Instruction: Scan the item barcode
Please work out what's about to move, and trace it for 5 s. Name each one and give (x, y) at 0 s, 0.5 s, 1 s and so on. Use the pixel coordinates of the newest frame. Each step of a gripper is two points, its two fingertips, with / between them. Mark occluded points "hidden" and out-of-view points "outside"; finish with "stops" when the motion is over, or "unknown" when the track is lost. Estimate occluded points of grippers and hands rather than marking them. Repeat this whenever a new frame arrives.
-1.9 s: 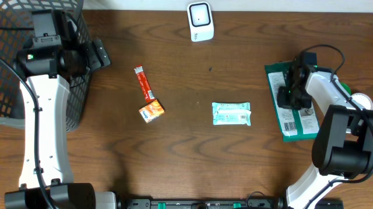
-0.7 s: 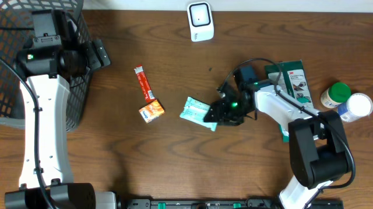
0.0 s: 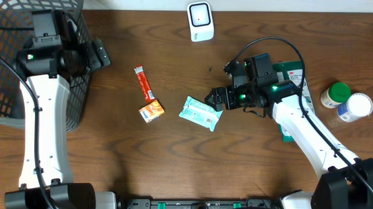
robot's left gripper: (75, 70)/(104, 56) (84, 70)/(110, 55) (151, 97)/(169, 93) (176, 110)/(177, 110) (182, 117)/(183, 117) (184, 115)/(184, 115) (183, 109)/(184, 109) (188, 116)/(189, 116) (189, 113)/(190, 113) (185, 109)/(186, 109) (190, 111)/(191, 111)
robot's right gripper: (206, 99)/(229, 95) (215, 97)/(228, 93) (214, 99)/(228, 93) (208, 106)/(221, 100) (212, 106)/(223, 99) (207, 113)/(215, 110) (207, 115)/(215, 112) (206, 117)/(215, 116) (205, 115)/(213, 114) (205, 107)/(215, 107) (200, 112)/(206, 112)

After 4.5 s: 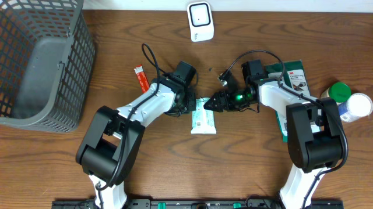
light teal wipes packet: (203, 116) (202, 117) (200, 118) (199, 120) (207, 112) (211, 108) (214, 106) (235, 104) (230, 80) (198, 42) (199, 31)
robot's left gripper: (185, 109)/(186, 109) (190, 111)/(191, 111) (191, 111)/(192, 111) (191, 111)/(192, 111) (174, 94)/(175, 94) (139, 85)/(142, 84) (122, 87)/(136, 83) (104, 91)/(123, 81) (88, 94)/(109, 81) stops
robot's right gripper: (205, 107)/(215, 107) (200, 112)/(206, 112) (200, 118)/(204, 119) (200, 116)/(200, 116) (211, 105)/(211, 105) (213, 102)/(213, 102) (217, 101)/(217, 101) (231, 108)/(232, 108) (257, 78)/(257, 77) (210, 56)/(210, 55) (185, 35)/(185, 35)

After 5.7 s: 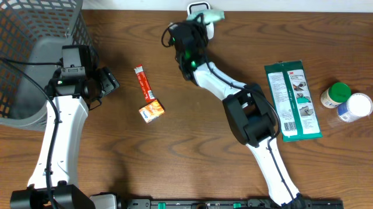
light teal wipes packet: (206, 16) (198, 11) (197, 17) (195, 13) (193, 10) (210, 31) (248, 70) (277, 89) (289, 98) stops
robot's right gripper: (201, 15)/(201, 15) (195, 11)/(195, 11) (194, 17)/(194, 17) (192, 11)/(192, 11) (192, 9)/(193, 9) (205, 22)/(205, 22) (254, 73)/(254, 73) (283, 92)/(284, 92) (281, 90)/(307, 83) (243, 61)/(257, 62) (168, 91)/(185, 83)

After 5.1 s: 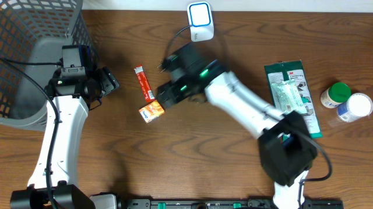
small orange tissue pack: (152, 111) (152, 111) (152, 111) (152, 113) hidden (212, 119) (220, 117) (220, 117) (218, 115) (212, 111) (212, 111)
robot's right gripper: (156, 99)/(176, 89) (142, 111)/(165, 97) (139, 116)/(161, 102) (153, 121)/(167, 112) (184, 121)/(200, 113) (215, 123)/(230, 122) (200, 114)/(226, 113) (231, 102)/(231, 102) (228, 126)/(228, 126) (209, 130)/(209, 130) (221, 132)/(221, 132)

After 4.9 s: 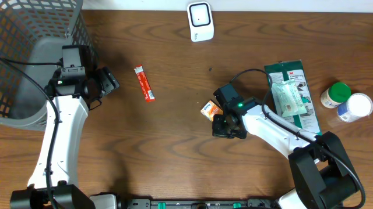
small orange tissue pack: (212, 111) (212, 111) (211, 111) (211, 110) (211, 110) (210, 110) (211, 106) (214, 99) (216, 95) (223, 90) (234, 84)
robot's right gripper: (220, 133)/(220, 133) (218, 124)/(218, 124) (209, 124)/(209, 124) (212, 97)/(228, 96) (218, 105)/(227, 104) (212, 111)/(218, 111) (219, 110)/(219, 110) (221, 100)/(221, 100) (222, 95)/(222, 95) (222, 98)/(222, 98) (240, 86)/(240, 86)

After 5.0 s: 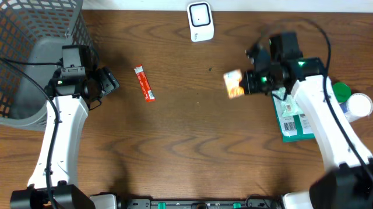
small orange tissue pack: (234, 84) hidden hidden (202, 15) (203, 17) (205, 20) hidden (294, 69) (302, 101) (320, 111) (320, 111)
robot's right gripper: (240, 86)/(240, 86) (259, 22)/(259, 22) (227, 9)/(227, 9) (204, 11)/(204, 11) (205, 20)/(205, 20) (208, 25)/(208, 25) (242, 25)/(242, 25) (292, 52)/(292, 52) (306, 98)/(307, 98) (291, 98)/(322, 99) (248, 63)/(270, 69)

